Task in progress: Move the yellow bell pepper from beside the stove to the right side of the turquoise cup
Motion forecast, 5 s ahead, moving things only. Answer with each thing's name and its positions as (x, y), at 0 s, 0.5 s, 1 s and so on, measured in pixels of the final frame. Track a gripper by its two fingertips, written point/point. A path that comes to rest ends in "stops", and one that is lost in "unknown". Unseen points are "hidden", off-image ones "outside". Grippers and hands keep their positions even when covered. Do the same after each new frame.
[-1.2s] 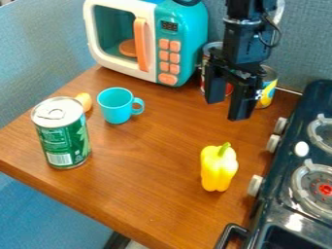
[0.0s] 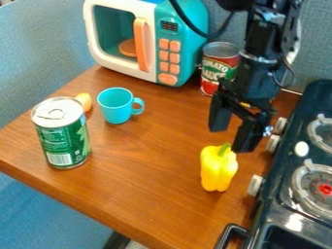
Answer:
yellow bell pepper: (218, 167) (218, 167) (218, 167) (218, 168) (219, 169) (209, 156) (193, 134) (176, 112) (159, 102) (155, 108) (158, 111)
black robot gripper: (218, 129)/(242, 150) (219, 132)/(243, 153) (220, 134)/(243, 156) (220, 138)/(242, 158) (223, 148)/(234, 156) (213, 138)/(219, 142) (195, 117)/(201, 120) (176, 96)/(182, 97) (158, 85)/(164, 87) (154, 91)/(160, 92) (154, 93)/(165, 95)

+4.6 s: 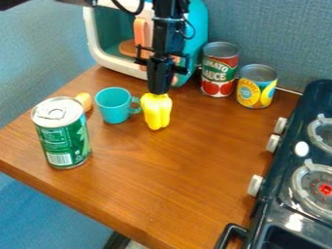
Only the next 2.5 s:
yellow bell pepper: (157, 109) (159, 111) (160, 113) stops
black robot gripper: (155, 91)/(161, 93) (154, 93)/(166, 95) (135, 92)/(152, 97) (90, 89)/(111, 99) (46, 87)/(70, 100) (10, 84)/(37, 101)

